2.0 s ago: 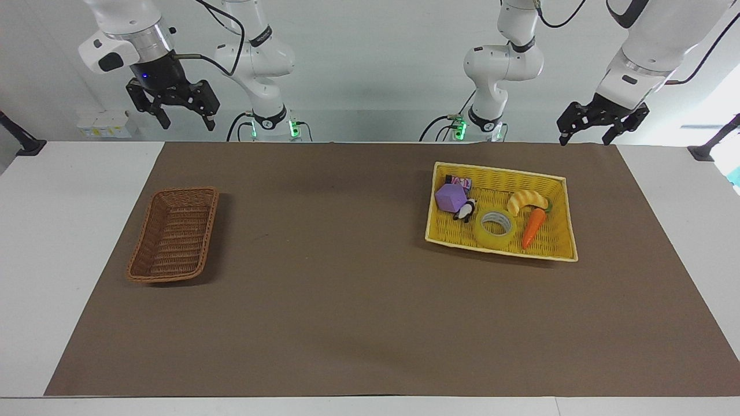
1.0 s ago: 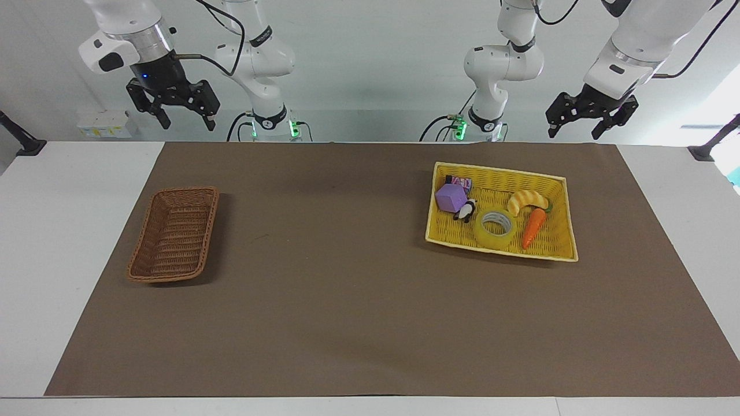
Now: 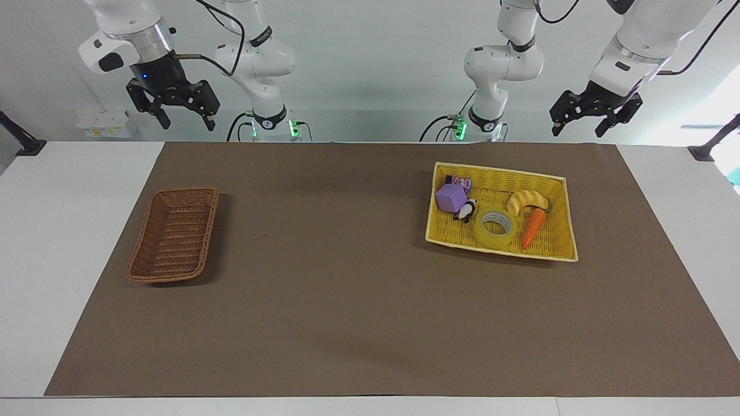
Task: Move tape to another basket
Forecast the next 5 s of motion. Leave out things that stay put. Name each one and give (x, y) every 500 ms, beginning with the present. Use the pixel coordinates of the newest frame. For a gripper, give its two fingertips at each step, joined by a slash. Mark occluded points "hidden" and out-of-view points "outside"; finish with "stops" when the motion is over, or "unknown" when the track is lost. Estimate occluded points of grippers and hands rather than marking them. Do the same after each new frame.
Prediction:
yellow tape roll: (495, 229) (495, 229) (495, 229) (495, 229) (495, 229) (491, 226) (501, 218) (515, 193) (502, 178) (422, 160) (362, 148)
robot's left gripper: (556, 133)/(597, 134) (552, 147)/(592, 147) (538, 183)/(574, 180) (520, 211)/(548, 208) (497, 224)/(516, 223) (501, 226)/(507, 226) (515, 217)/(522, 217) (529, 192)/(537, 191) (496, 172)/(505, 171) (424, 159)/(432, 158) (376, 152)/(383, 153)
robot's right gripper: (169, 126)/(210, 128) (169, 126)/(210, 128) (169, 126)/(210, 128) (169, 126)/(210, 128) (169, 126)/(210, 128) (169, 126)/(210, 128) (169, 126)/(210, 128) (169, 126)/(210, 128) (173, 124)/(215, 125) (200, 135)/(241, 130) (250, 142)/(288, 129)

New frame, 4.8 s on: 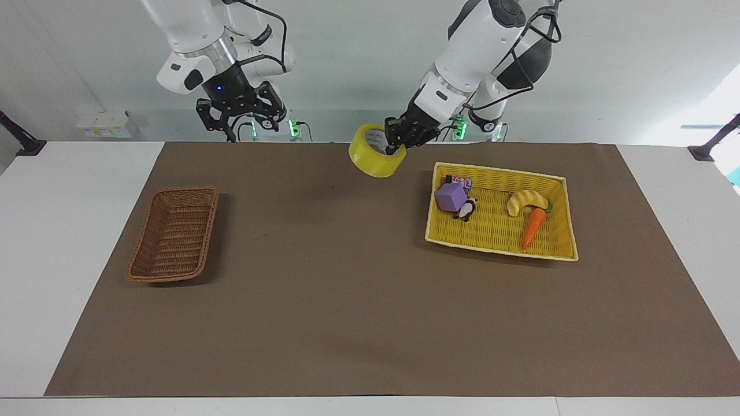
yellow tape roll: (377, 150) (333, 144) (317, 141) (308, 139) (306, 138) (305, 138) (227, 172) (185, 204) (178, 218) (179, 221) (178, 226)
robot's left gripper: (390, 154)/(398, 155) (345, 149)/(352, 151) (327, 142)/(334, 143) (317, 140)/(325, 142) (322, 127)/(345, 133) (380, 141)/(408, 144) (484, 177)/(515, 176) (570, 174)/(607, 171) (579, 155)/(619, 151) (575, 155)/(616, 152) (569, 151)/(609, 149)
robot's right gripper: (234, 139)/(274, 129) (274, 146)/(308, 129) (285, 154)/(315, 134) (299, 149)/(305, 145) (301, 148)/(301, 148) (294, 150)/(294, 150) (211, 175)/(211, 175) (171, 215)/(171, 215) (174, 227)/(174, 227) stops

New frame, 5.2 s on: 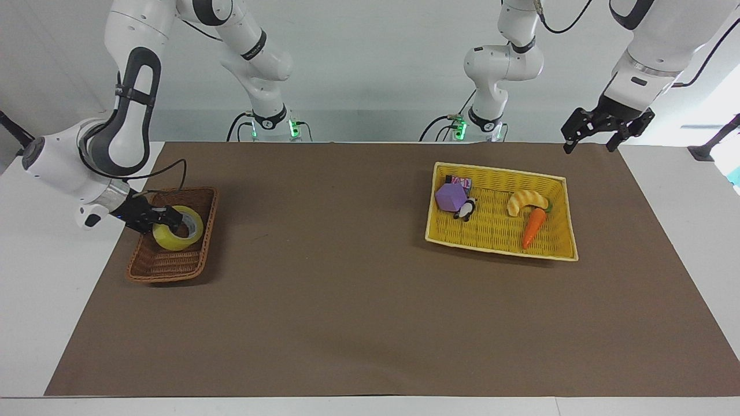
robot's left gripper: (568, 149)/(608, 147) (575, 141)/(617, 143) (577, 139)/(619, 141) (577, 139)/(619, 141) (580, 139)/(622, 140) (597, 127)/(639, 127) stops
robot's right gripper: (170, 233)/(180, 230) (143, 235)/(171, 227) (131, 232)/(167, 222) (138, 215)/(181, 208) (190, 184)/(231, 184) (176, 132)/(219, 134) (177, 131)/(219, 133) (178, 125)/(220, 127) (164, 126)/(206, 129) (158, 125)/(199, 129) (157, 126)/(199, 129)

